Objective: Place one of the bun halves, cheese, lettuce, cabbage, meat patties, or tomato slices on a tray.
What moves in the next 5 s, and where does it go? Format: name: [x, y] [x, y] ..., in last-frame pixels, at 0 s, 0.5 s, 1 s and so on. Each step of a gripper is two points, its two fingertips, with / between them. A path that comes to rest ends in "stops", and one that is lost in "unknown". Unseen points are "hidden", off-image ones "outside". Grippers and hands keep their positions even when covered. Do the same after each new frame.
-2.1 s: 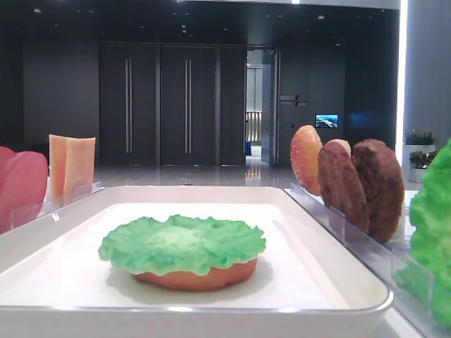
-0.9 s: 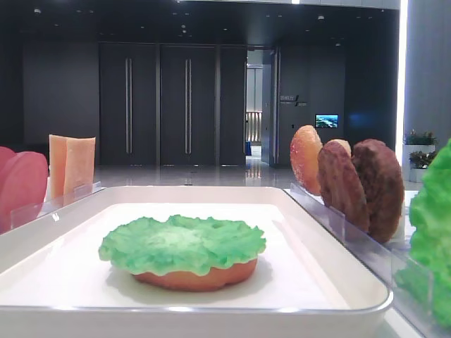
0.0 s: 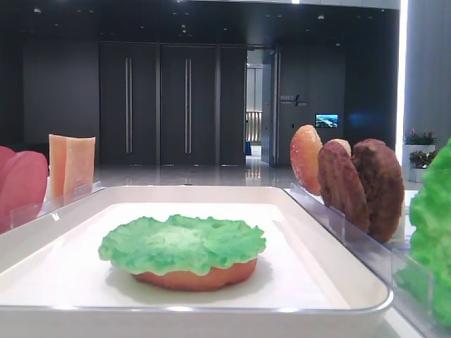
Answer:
robot's left gripper: outside outside outside outside outside outside/[47, 129] [9, 144]/[65, 143] [14, 165]/[69, 164] [20, 181]/[69, 181] [15, 181]/[30, 182] [6, 180]/[13, 180]

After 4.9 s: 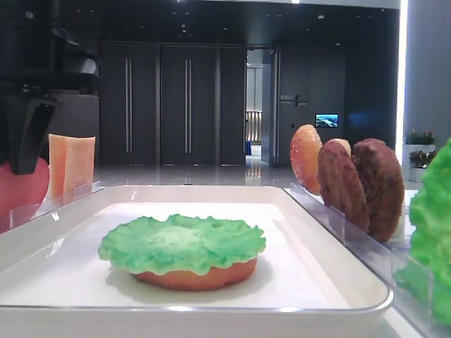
red tomato slice: [18, 193] [43, 167] [68, 141] [100, 127] [139, 129] [166, 145] [188, 166] [205, 186] [206, 200] [202, 212] [194, 223]
robot's left gripper: [7, 180]/[14, 180] [17, 154]/[23, 154] [47, 128]/[55, 127] [88, 88]/[95, 85] [101, 100]/[108, 95] [153, 127]/[159, 121] [185, 142]/[190, 135] [184, 167]/[190, 161] [184, 184]/[191, 178] [172, 198]/[186, 185] [139, 198]/[195, 147]

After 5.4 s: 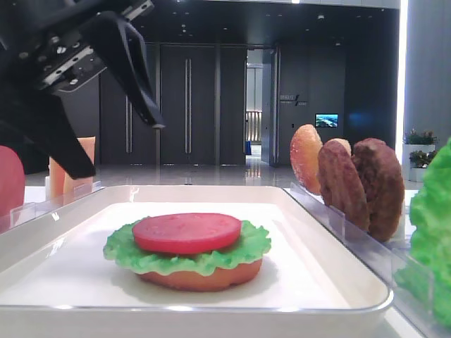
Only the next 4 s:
robot's left gripper: [91, 180]/[155, 135] [3, 101]/[64, 77] outside/[21, 60] outside outside stops

